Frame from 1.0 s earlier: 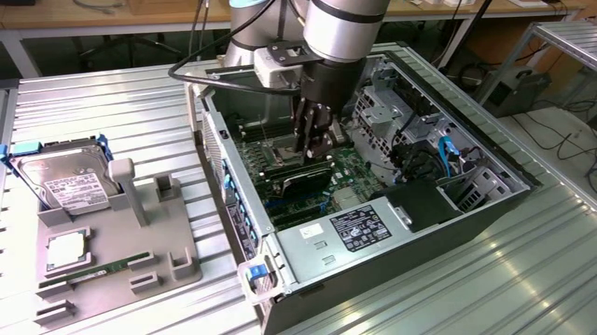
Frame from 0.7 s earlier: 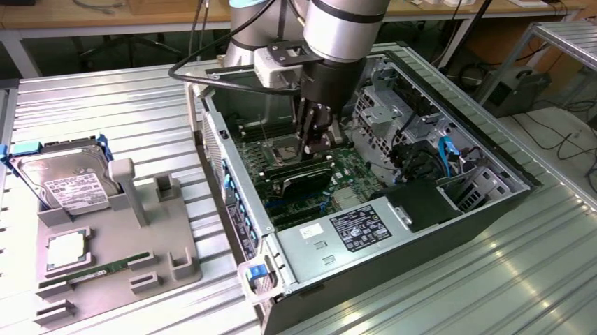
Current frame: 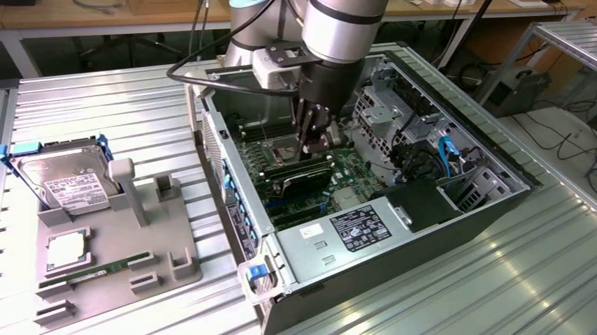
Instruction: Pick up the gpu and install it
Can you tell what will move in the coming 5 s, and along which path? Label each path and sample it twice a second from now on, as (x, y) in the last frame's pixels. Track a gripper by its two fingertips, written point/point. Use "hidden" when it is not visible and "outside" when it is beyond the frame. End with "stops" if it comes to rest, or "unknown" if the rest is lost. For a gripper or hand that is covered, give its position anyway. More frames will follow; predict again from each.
gripper: (303, 157)/(303, 157) (300, 160)/(300, 161) (298, 164)/(298, 164) (296, 168)/(296, 168) (294, 171)/(294, 171) (292, 174)/(293, 174) (291, 178)/(291, 178) (291, 178)/(291, 179) (293, 171)/(293, 171) (294, 165)/(294, 165) (294, 165)/(294, 165)

